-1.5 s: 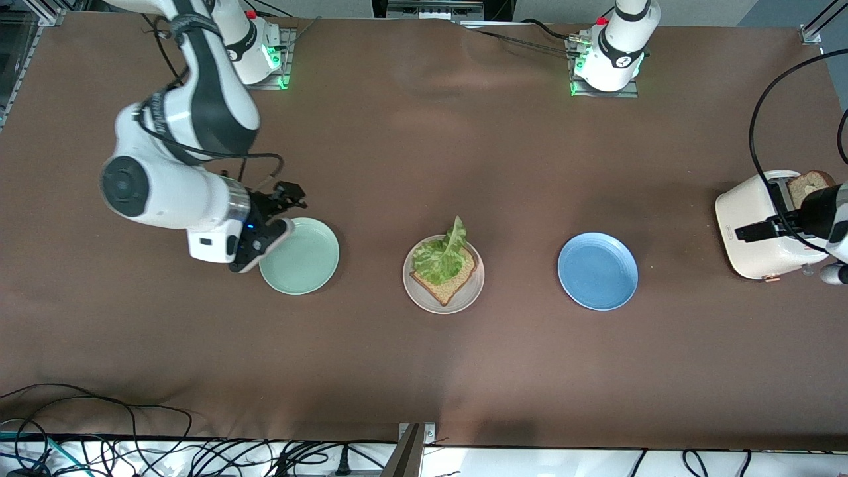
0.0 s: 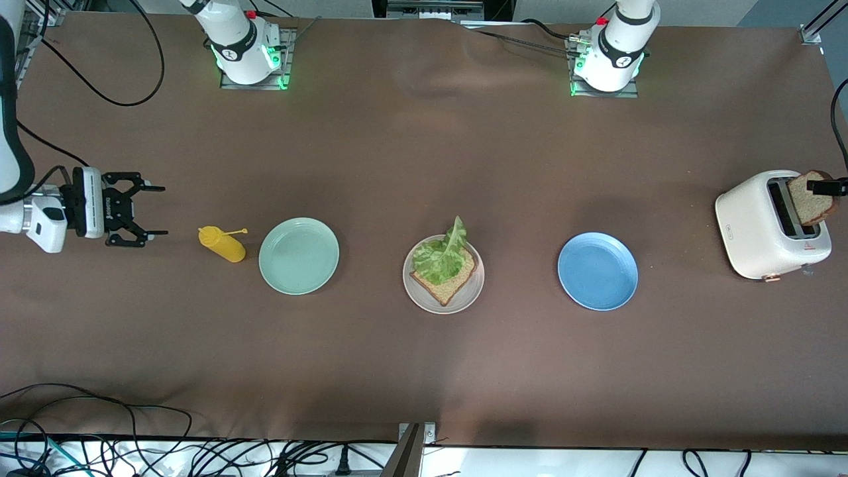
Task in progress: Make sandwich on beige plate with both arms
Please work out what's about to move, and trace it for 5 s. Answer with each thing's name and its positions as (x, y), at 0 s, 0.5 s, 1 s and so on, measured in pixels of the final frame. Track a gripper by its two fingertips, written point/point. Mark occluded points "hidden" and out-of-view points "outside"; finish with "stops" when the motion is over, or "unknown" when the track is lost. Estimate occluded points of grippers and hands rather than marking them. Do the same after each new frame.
yellow mustard bottle: (223, 244) (223, 244) (223, 244) (223, 244) (223, 249) (225, 255) (240, 262) (279, 263) (324, 259) (349, 250) (364, 240)
slice of toasted bread: (810, 197) (809, 198) (809, 198) (809, 199) (815, 202) (823, 206) (832, 209) (832, 208) (824, 207) (818, 207) (814, 208)
robot's left gripper: (811, 184)/outside (801, 176)/(835, 175) (796, 182)/(824, 182) (806, 182)/(812, 182) (817, 184)/(821, 184) (838, 180)/(843, 180) outside (846, 177)/outside (835, 179)/(840, 179) (825, 181)/(830, 181) (822, 180)/(826, 180)
robot's right gripper: (166, 231)/(164, 192) (191, 246)/(188, 211) (207, 263)/(206, 229) (227, 269)/(227, 236) (238, 265)/(237, 243) (236, 274)/(235, 262) (241, 275)/(240, 263) (268, 273)/(270, 261) (300, 264)/(303, 252) (329, 249)/(332, 238) (343, 245)/(346, 235)

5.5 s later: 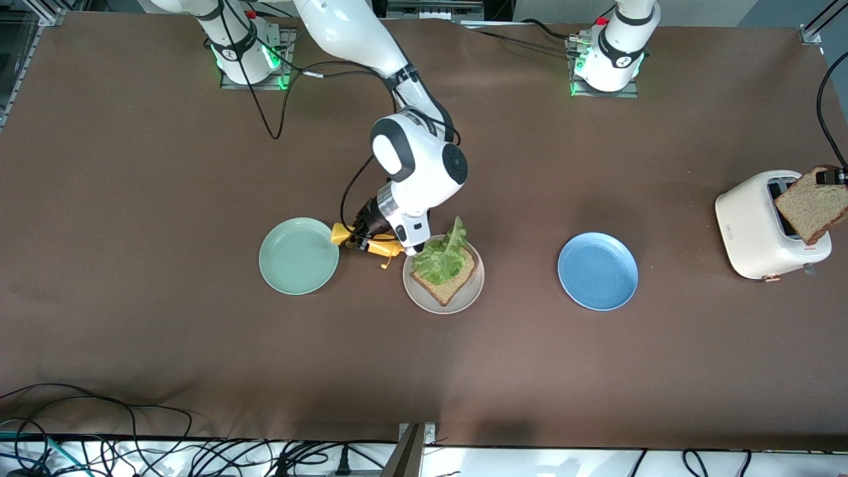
yellow mustard bottle: (367, 241) (367, 241) (367, 242) (350, 247) (332, 252) (313, 255) (289, 253) (259, 248) (229, 245) (224, 253) (234, 257)
slice of toasted bread: (811, 205) (809, 204) (795, 208) (771, 210) (748, 213) (713, 218) (627, 234) (559, 244) (503, 251) (470, 267) (450, 271)
robot's left gripper: (818, 178)/(823, 178) (814, 177)/(819, 177) (798, 182)/(802, 182) (780, 186)/(784, 185) (763, 185)/(767, 184) (713, 191)/(717, 191) (627, 211)/(630, 209) (560, 230)/(563, 228) (497, 231)/(500, 229) (464, 246)/(466, 244) (440, 249)/(443, 247)
robot's right gripper: (343, 246)/(346, 236) (343, 246)/(346, 237) (343, 246)/(347, 237) (339, 249)/(342, 240) (318, 257)/(323, 248) (296, 255)/(302, 244) (272, 254)/(275, 242) (254, 255)/(254, 243) (238, 253)/(236, 241) (237, 265)/(235, 253) (247, 266)/(245, 255)

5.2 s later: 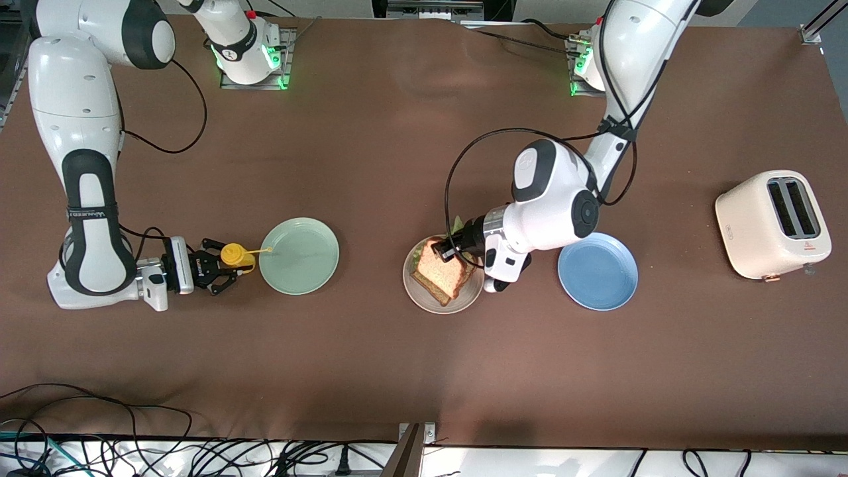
robot's left gripper: (431, 249)/(433, 247) (427, 255)/(430, 253) (427, 255)/(429, 253) (430, 256)/(432, 254) (439, 250)/(442, 247) (441, 251)/(449, 242) (439, 251)/(463, 228) (450, 235)/(477, 213) (513, 239)/(545, 219) (599, 241)/(639, 228) (666, 232)/(710, 225)
robot's right gripper: (251, 266)/(248, 255) (251, 265)/(249, 255) (247, 274)/(242, 245) (220, 280)/(215, 246) (174, 282)/(172, 244) (153, 278)/(160, 237) (143, 255)/(162, 214) (143, 224)/(177, 193) (140, 202)/(184, 184) (101, 178)/(152, 167) (88, 173)/(140, 165)

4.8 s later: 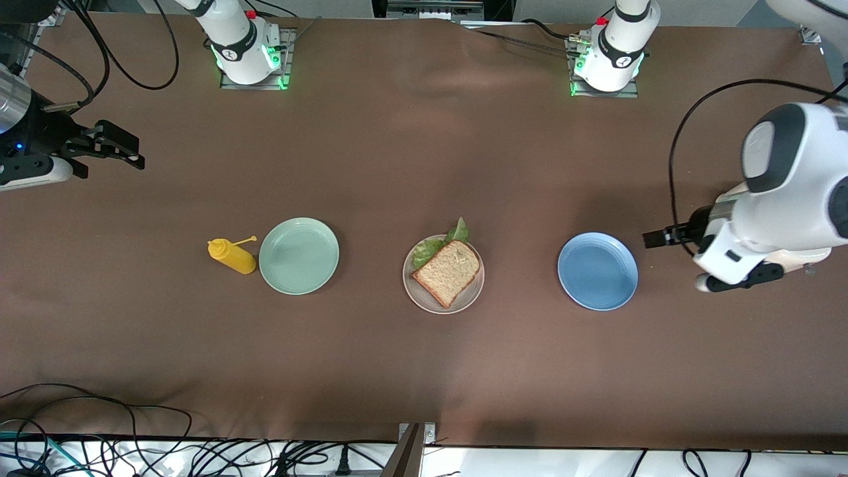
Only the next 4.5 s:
robot's left gripper: (644, 240)/(687, 232) (674, 226)/(718, 221) (672, 225)/(716, 220) (672, 225)/(716, 220) (672, 224)/(716, 221) (669, 223)/(712, 220) (680, 217)/(726, 213) (687, 217)/(733, 213) stops
robot's right gripper: (88, 173)/(140, 165) (88, 173)/(140, 165) (87, 172)/(139, 165) (90, 174)/(142, 166) (91, 174)/(143, 167) (90, 174)/(142, 167) (88, 174)/(140, 167) (73, 172)/(126, 167) (66, 172)/(120, 168) (53, 169)/(108, 166)

